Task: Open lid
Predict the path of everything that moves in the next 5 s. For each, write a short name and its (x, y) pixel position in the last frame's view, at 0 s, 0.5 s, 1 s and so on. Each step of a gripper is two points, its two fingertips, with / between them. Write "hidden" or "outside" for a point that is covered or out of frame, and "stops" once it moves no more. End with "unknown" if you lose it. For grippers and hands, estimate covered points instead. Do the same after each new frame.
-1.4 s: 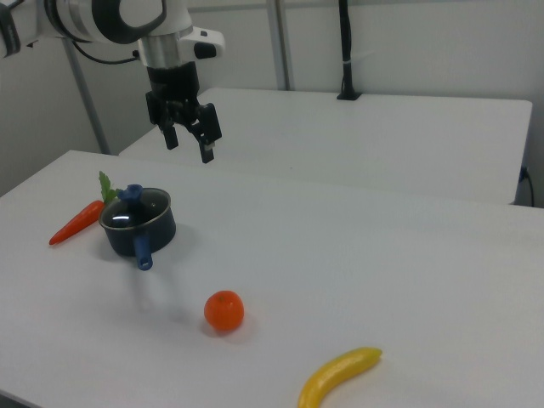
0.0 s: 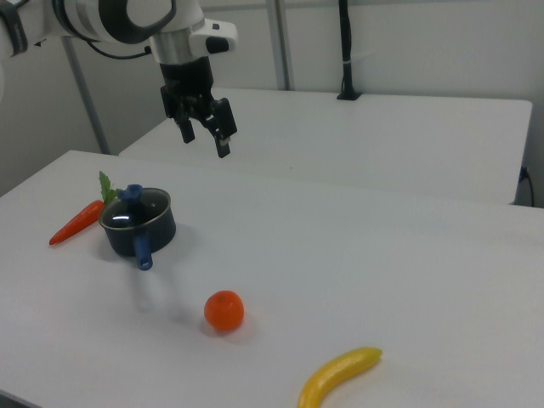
glass lid with blue knob: (135, 207) (135, 207) (135, 207) (135, 207) (135, 207) (135, 207) (135, 207) (136, 207) (136, 207) (144, 206) (173, 206)
gripper: (225, 155)/(192, 142) (215, 162)/(183, 150) (203, 170)/(174, 156) (195, 164)/(166, 146) (149, 168)/(122, 153) (144, 185)/(118, 173) (141, 190)/(117, 180) (139, 199)/(118, 191) (137, 198)/(120, 191) (137, 196)/(120, 190) (137, 181)/(120, 174)

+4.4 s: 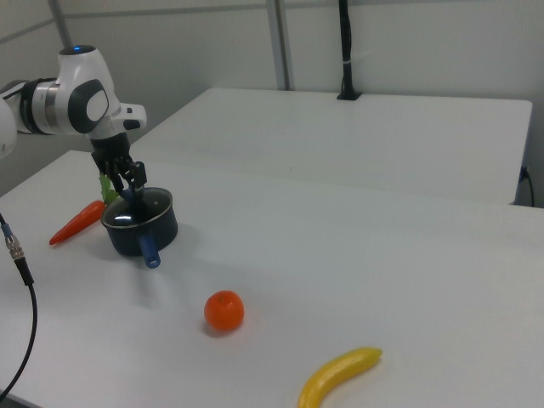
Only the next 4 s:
glass lid with blue knob: (137, 207) (166, 206) (195, 206) (228, 220) (259, 248) (262, 255) (264, 263) stops
gripper: (137, 197)/(120, 191) (137, 184)/(120, 177) (169, 177)/(152, 169) (240, 212)/(222, 203) (263, 240)/(245, 230) (264, 253)/(248, 241) (266, 253)/(250, 241) (262, 255)/(244, 242) (239, 197)/(210, 180)

